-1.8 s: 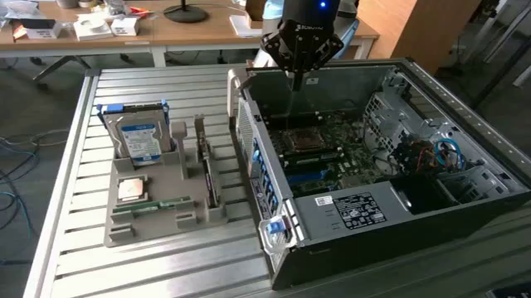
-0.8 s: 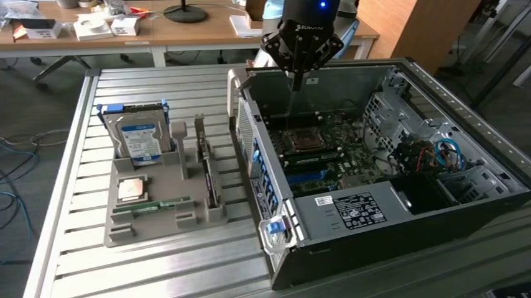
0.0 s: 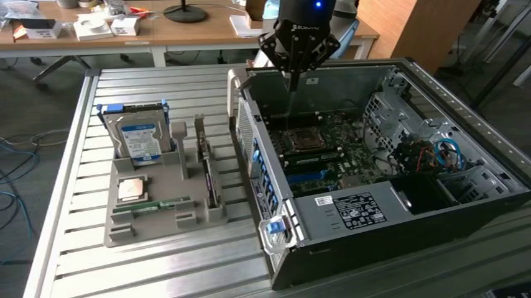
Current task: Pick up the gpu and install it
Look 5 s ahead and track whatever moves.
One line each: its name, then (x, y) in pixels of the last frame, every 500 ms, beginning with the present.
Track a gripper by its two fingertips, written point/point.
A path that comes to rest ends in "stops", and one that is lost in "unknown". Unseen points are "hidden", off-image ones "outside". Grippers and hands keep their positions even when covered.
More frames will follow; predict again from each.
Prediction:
black two-finger gripper: (290, 90)/(295, 90) (284, 91)/(288, 91) (278, 92)/(282, 92) (271, 93)/(275, 93) (264, 93)/(268, 93) (257, 94)/(262, 94) (252, 95)/(256, 95) (247, 96)/(252, 96) (245, 96)/(249, 96) stops

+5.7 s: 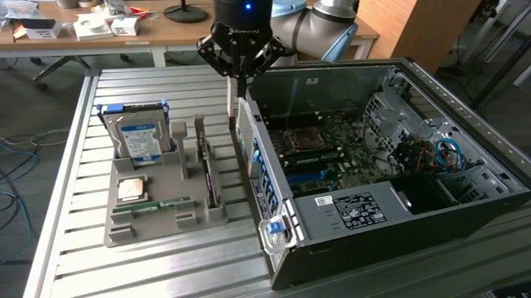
black two-finger gripper: (240, 97)/(244, 97) (236, 97)/(240, 97) (230, 97)/(234, 97) (223, 98)/(228, 98) (218, 98)/(223, 98) (212, 99)/(217, 99) (208, 100)/(213, 100) (206, 101)/(211, 101) (205, 101)/(210, 101) (205, 103)/(210, 103) (205, 108)/(210, 108)

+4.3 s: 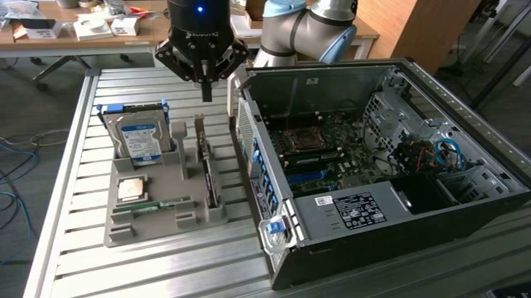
black two-finger gripper: (205, 101)/(210, 101) (205, 106)/(210, 106) (205, 110)/(210, 110) (206, 115)/(211, 115) (204, 117)/(209, 117) (202, 119)/(207, 119) (199, 120)/(207, 120) (194, 120)/(212, 119) (191, 120)/(215, 119) stops

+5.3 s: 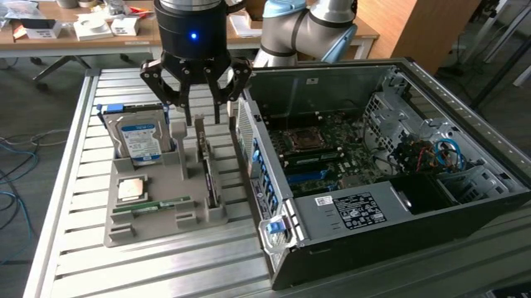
black two-finger gripper: (189, 125)/(217, 123) (189, 125)/(217, 123) (190, 125)/(217, 124) (192, 125)/(214, 124) (194, 125)/(212, 124) (197, 125)/(210, 125) (199, 125)/(207, 125) (200, 125)/(207, 125) (198, 125)/(209, 125) (196, 125)/(211, 124) (191, 125)/(216, 123)

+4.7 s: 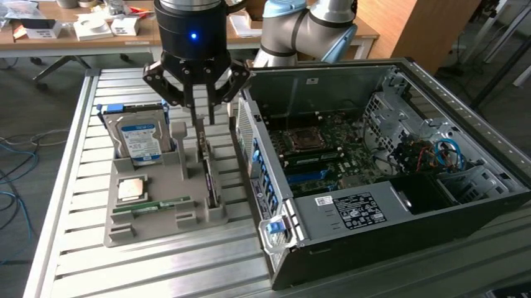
black two-finger gripper: (195, 125)/(212, 124) (189, 125)/(218, 123) (187, 127)/(220, 124) (187, 129)/(220, 127) (188, 133)/(220, 131) (188, 137)/(220, 135) (189, 142)/(220, 139) (190, 145)/(220, 143) (190, 149)/(220, 146) (191, 152)/(220, 150) (191, 156)/(220, 153)

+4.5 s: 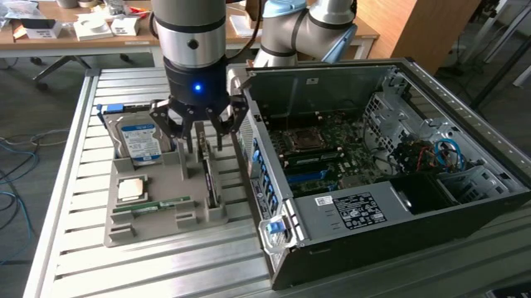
black two-finger gripper: (191, 152)/(220, 150) (191, 156)/(220, 153) (191, 159)/(220, 156) (192, 162)/(220, 159) (192, 166)/(221, 162) (193, 169)/(221, 166) (193, 172)/(221, 168) (194, 173)/(221, 170) (194, 175)/(221, 172) stops

